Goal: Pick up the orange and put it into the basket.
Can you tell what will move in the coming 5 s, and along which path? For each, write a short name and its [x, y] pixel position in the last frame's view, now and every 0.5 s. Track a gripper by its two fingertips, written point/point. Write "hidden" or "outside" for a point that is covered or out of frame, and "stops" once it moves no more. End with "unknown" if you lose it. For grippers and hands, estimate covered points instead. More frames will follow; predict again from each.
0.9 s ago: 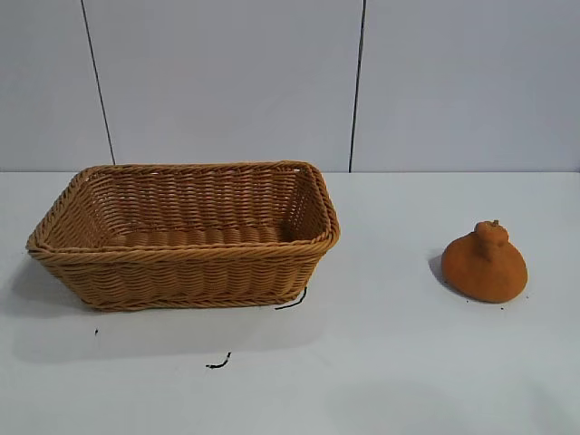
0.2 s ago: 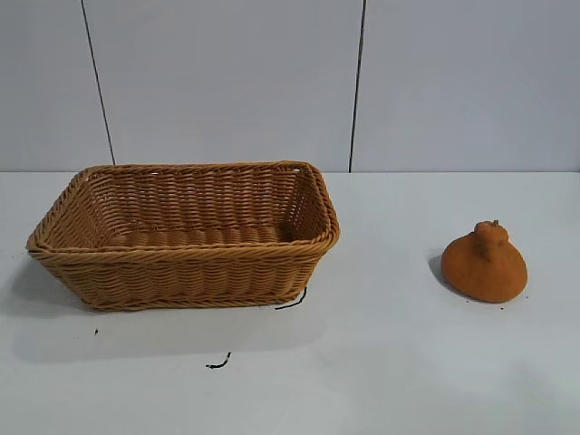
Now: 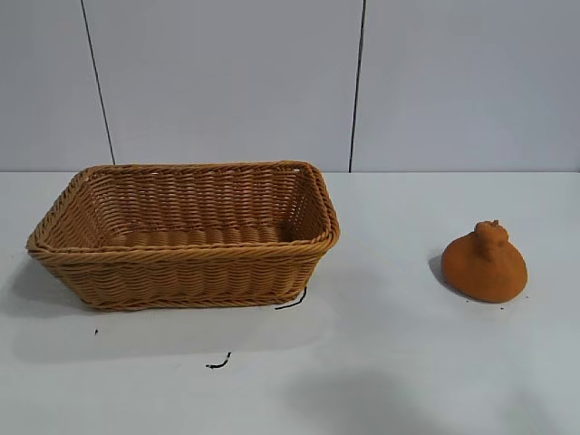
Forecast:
orange with knobbed top: [484, 264] [484, 264] [484, 264] [485, 253] [491, 201] [476, 120] [381, 72] [223, 127] [214, 213] [216, 233] [216, 234]
black robot gripper: outside outside [464, 232]/[542, 235] [456, 251]/[526, 250] [476, 202]/[521, 188] [467, 123]/[504, 102] [372, 73]/[409, 51] [215, 133]/[248, 111] [197, 217]/[239, 200] [190, 151]/[268, 145] [344, 111]/[418, 107]

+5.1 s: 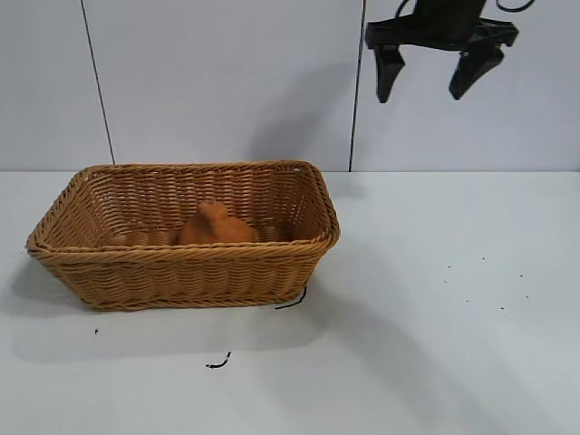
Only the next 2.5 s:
black robot gripper: [382, 101]/[456, 99] [452, 118]/[530, 117] [478, 160]/[565, 159] outside outside outside

